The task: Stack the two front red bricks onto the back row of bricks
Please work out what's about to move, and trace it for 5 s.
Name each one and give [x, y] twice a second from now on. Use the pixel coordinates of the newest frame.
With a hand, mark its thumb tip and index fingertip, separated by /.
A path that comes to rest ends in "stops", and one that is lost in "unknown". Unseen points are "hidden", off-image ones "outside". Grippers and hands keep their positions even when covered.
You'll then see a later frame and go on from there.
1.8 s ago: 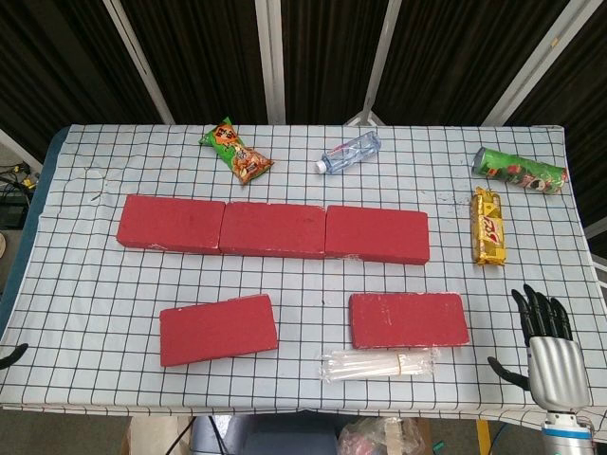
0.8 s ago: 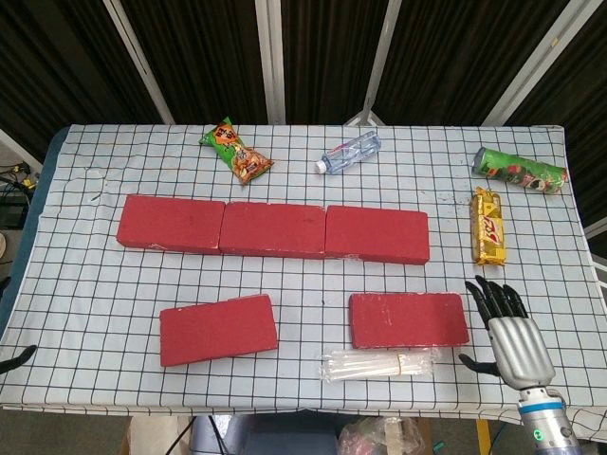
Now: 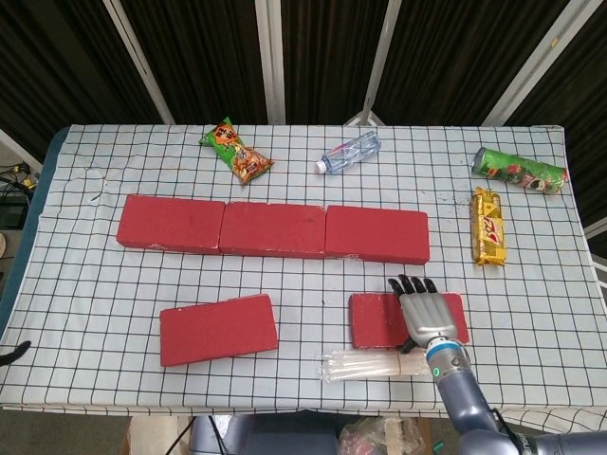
scuffed red brick: [409, 320] [409, 320] [409, 320] [409, 320] [409, 320] [408, 320] [403, 310] [395, 285] [371, 241] [332, 223] [308, 223]
left robot hand: [29, 342]/[0, 275] [26, 341]/[0, 274] [27, 341]/[0, 274] [27, 341]/[0, 274] [27, 341]/[0, 274] [27, 342]/[0, 274] [27, 342]/[0, 274] [22, 340]/[0, 273] [18, 336]/[0, 268] [15, 332]/[0, 265] [11, 329]/[0, 262]
right robot hand: [402, 351]/[390, 280] [399, 351]/[389, 282] [404, 352]/[396, 282] [405, 352]/[397, 284] [408, 352]/[399, 286] [408, 350]/[399, 287] [403, 341]/[395, 279] [393, 317]/[387, 253] [368, 270]/[363, 208] [327, 249]/[325, 188] [301, 249]/[301, 188]

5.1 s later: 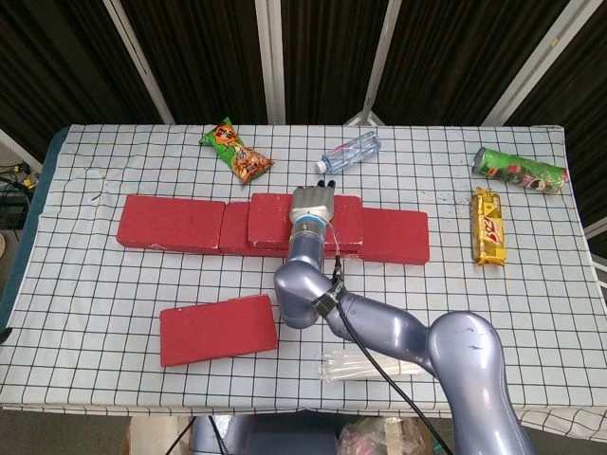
left robot hand: [10, 329]/[0, 262] [9, 329]/[0, 262] [9, 329]/[0, 262] [7, 329]/[0, 262] [6, 329]/[0, 262] [5, 329]/[0, 262] [5, 329]/[0, 262] [5, 329]/[0, 261] [13, 328]/[5, 261] [45, 328]/[27, 261] [79, 334]/[65, 265]
right robot hand: [298, 249]/[299, 188] [298, 246]/[299, 186] [300, 247]/[301, 187] [300, 248]/[301, 187] [301, 248]/[302, 187] [301, 248]/[303, 187] [303, 249]/[305, 188] [303, 249]/[305, 186] [318, 247]/[320, 180] [395, 249]/[405, 177] [466, 280]/[484, 206]

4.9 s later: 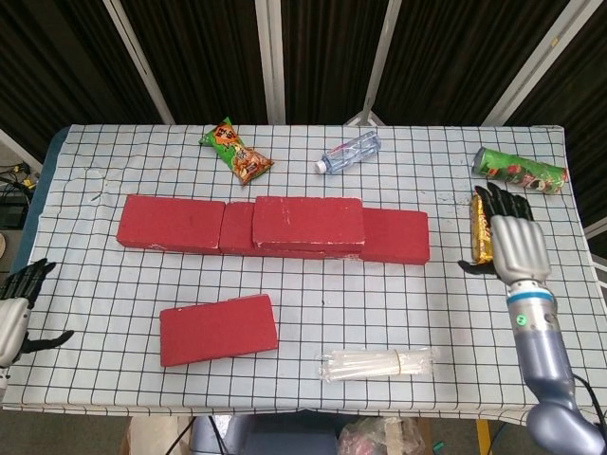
red brick: [218, 330] [218, 330] [218, 330] [218, 330] [218, 330] [218, 330] [217, 328] [209, 319] [193, 299] [172, 258] [172, 232]
left robot hand: [73, 332]/[55, 264] [103, 341]/[104, 270] [144, 350]/[155, 280] [184, 357]/[198, 290] [196, 361]/[213, 295] [204, 362]/[221, 298] [203, 359]/[218, 296] [195, 351]/[209, 291] [178, 330]/[197, 269] [150, 286]/[178, 227] [151, 257]/[181, 201]
right robot hand: [460, 263]/[476, 187] [488, 351]/[514, 281] [478, 361]/[499, 290] [478, 361]/[498, 291] [480, 361]/[501, 291] [481, 361]/[503, 291] [481, 362]/[503, 292] [482, 362]/[504, 293] [482, 360]/[504, 293] [488, 354]/[514, 289] [502, 345]/[530, 281]

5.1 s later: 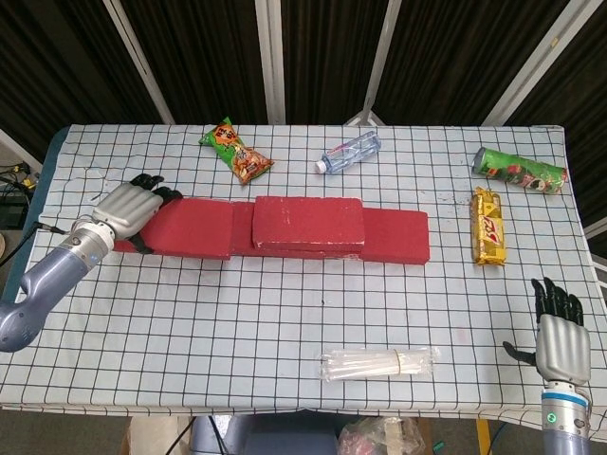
red brick: [173, 227] [177, 216] [185, 212] [192, 215] [198, 217] stops
left robot hand: [152, 251]/[181, 196] [157, 240]/[185, 187] [167, 235]/[193, 184] [174, 237]/[200, 185] [180, 239]/[205, 188] [182, 240]/[207, 190] [182, 239]/[208, 189] [184, 238]/[209, 188] [174, 240]/[198, 186] [124, 257]/[142, 199] [109, 267]/[125, 210]
right robot hand: [505, 343]/[533, 280] [510, 339]/[542, 278] [512, 340]/[545, 279] [513, 339]/[545, 278] [512, 339]/[544, 278] [512, 339]/[545, 279] [512, 339]/[546, 279] [513, 338]/[546, 279] [512, 339]/[545, 279] [507, 342]/[538, 281] [505, 343]/[535, 282]

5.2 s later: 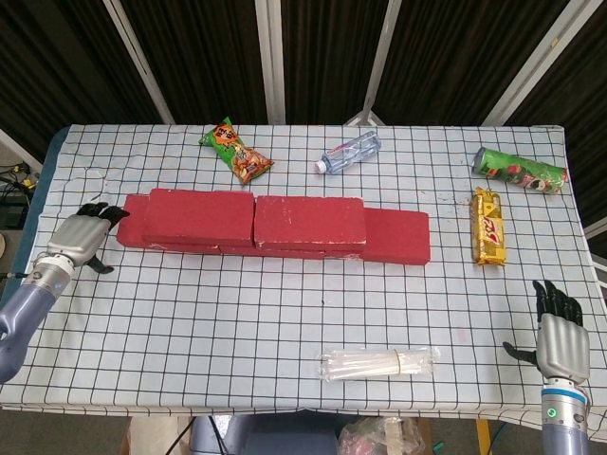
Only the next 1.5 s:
left robot hand: [113, 269]/[129, 213] [122, 270]/[139, 214] [129, 272]/[145, 216] [123, 274]/[140, 217]

